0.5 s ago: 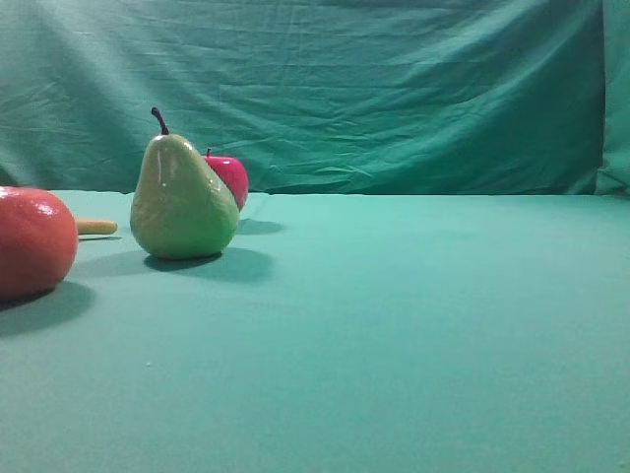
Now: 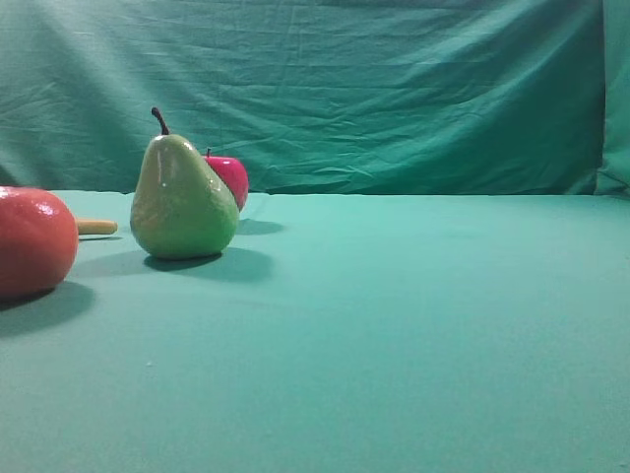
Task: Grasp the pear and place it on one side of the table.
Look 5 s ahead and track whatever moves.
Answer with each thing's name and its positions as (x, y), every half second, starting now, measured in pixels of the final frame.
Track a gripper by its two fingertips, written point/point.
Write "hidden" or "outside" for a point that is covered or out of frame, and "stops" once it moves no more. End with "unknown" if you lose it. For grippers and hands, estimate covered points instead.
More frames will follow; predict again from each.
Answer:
green pear: (183, 200) (183, 200) (183, 200) (183, 200) (183, 200) (183, 200) (183, 200) (191, 200) (345, 108) (562, 142) (623, 184)
black robot gripper: outside outside outside outside outside (343, 51)/(394, 56) (130, 129)/(252, 133) (138, 193)/(239, 177) (298, 113)/(390, 97) (529, 142)/(579, 128) outside

